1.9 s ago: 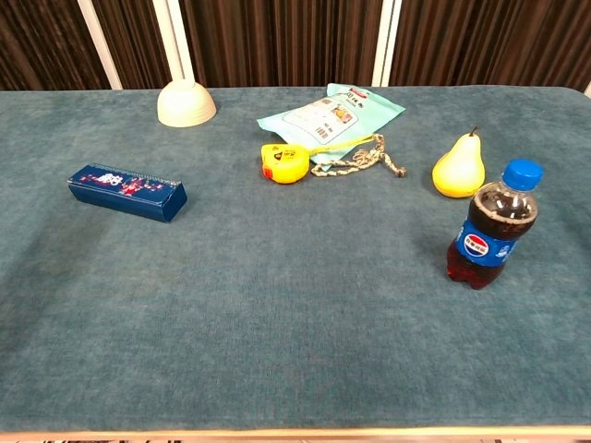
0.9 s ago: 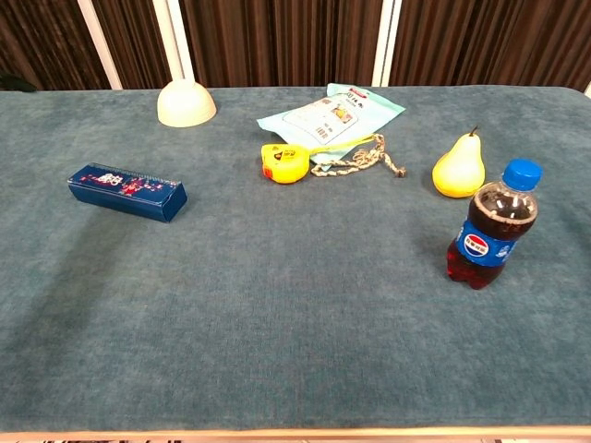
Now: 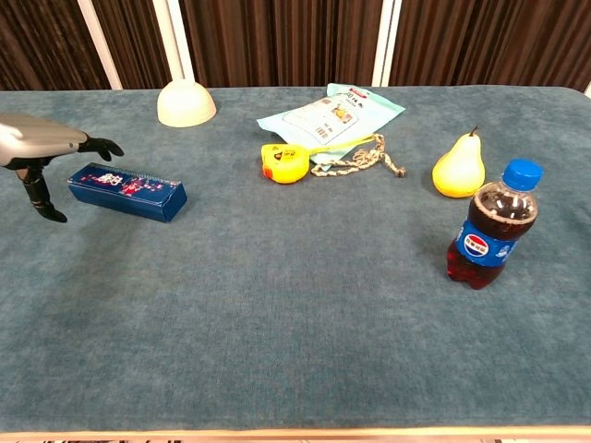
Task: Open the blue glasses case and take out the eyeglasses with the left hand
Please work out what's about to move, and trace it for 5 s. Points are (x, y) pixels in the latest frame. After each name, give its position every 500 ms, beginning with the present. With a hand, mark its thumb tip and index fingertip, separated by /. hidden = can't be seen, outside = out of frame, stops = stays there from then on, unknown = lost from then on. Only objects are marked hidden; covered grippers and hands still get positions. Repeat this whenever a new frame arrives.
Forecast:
blue glasses case: (127, 192) (128, 198) (118, 212) (107, 222) (103, 224) (103, 224) (103, 224) (102, 223) (101, 219) (102, 210) (104, 209)
left robot hand: (66, 221)/(123, 154) (85, 238)/(144, 171) (77, 257)/(143, 188) (62, 262)/(129, 190) (65, 245)/(118, 174) (60, 239)/(107, 171) (53, 237)/(98, 172) (54, 233)/(97, 174) (55, 225)/(95, 170) (56, 205)/(93, 170) (48, 176)/(78, 140)

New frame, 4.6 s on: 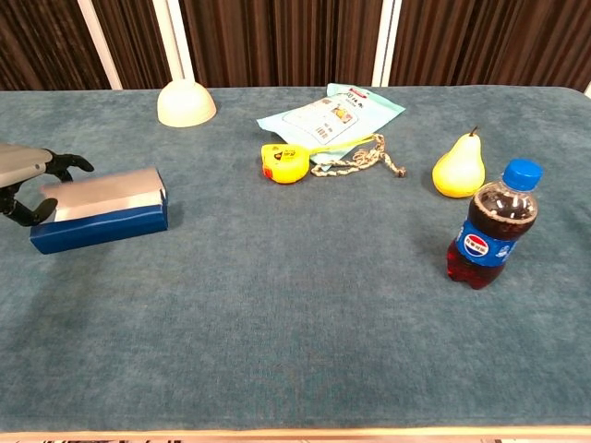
blue glasses case: (102, 209) (104, 209) (104, 210) (104, 211) (104, 212) (96, 234) (93, 258) (93, 262) (83, 271) (69, 283) (53, 296)
thin-framed eyeglasses: hidden hidden hidden hidden hidden hidden (126, 247) (126, 247) (113, 250) (90, 257) (58, 268)
left robot hand: (55, 200)/(92, 170) (46, 170)/(74, 132) (21, 209)/(55, 164) (0, 248)/(42, 199) (0, 268)/(43, 225) (19, 291)/(65, 258) (80, 285)/(138, 236) (96, 250)/(153, 202) (70, 244)/(122, 204) (35, 249)/(75, 221) (7, 247)/(30, 228)

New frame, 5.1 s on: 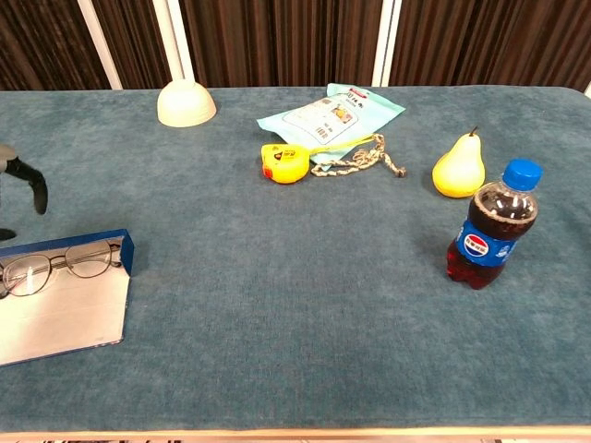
blue glasses case: (53, 296) (53, 296) (53, 296) (52, 296) (50, 296) (53, 279) (80, 231) (84, 205) (82, 203) (78, 205) (74, 203)
thin-framed eyeglasses: (58, 268) (58, 268) (58, 268) (58, 267) (57, 264) (65, 248) (100, 203) (103, 180) (99, 179) (90, 182) (78, 263)
left robot hand: (15, 234)/(42, 213) (36, 243)/(48, 227) (31, 259)/(43, 239) (39, 258)/(50, 239) (39, 250)/(51, 239) (51, 231)/(63, 222) (82, 185)/(93, 175) (84, 160)/(94, 150) (79, 159)/(90, 148) (70, 161)/(79, 148) (66, 159)/(75, 145)

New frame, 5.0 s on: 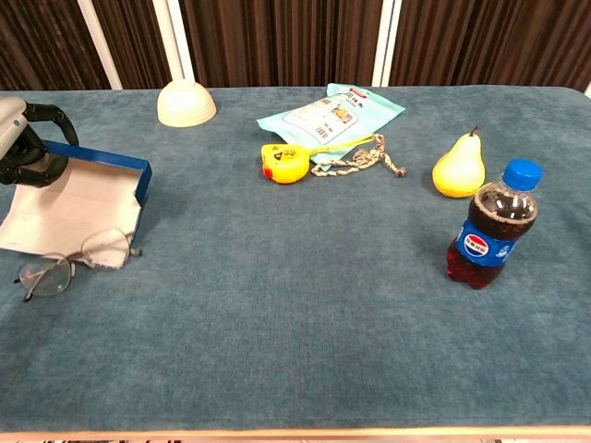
blue glasses case: (74, 203) (70, 205) (79, 213) stops
thin-framed eyeglasses: (78, 263) (83, 275) (83, 275) (83, 275) (83, 275) (83, 275) (83, 275) (83, 274) (138, 251) (219, 245) (230, 246)
left robot hand: (66, 159)/(75, 145) (64, 167)/(69, 154) (65, 176)/(73, 143) (51, 240)/(62, 214) (65, 267)/(74, 249) (83, 272)/(89, 258) (82, 271)/(85, 261) (83, 267)/(85, 262) (137, 246)/(139, 240) (215, 239)/(217, 234) (159, 228)/(175, 169)

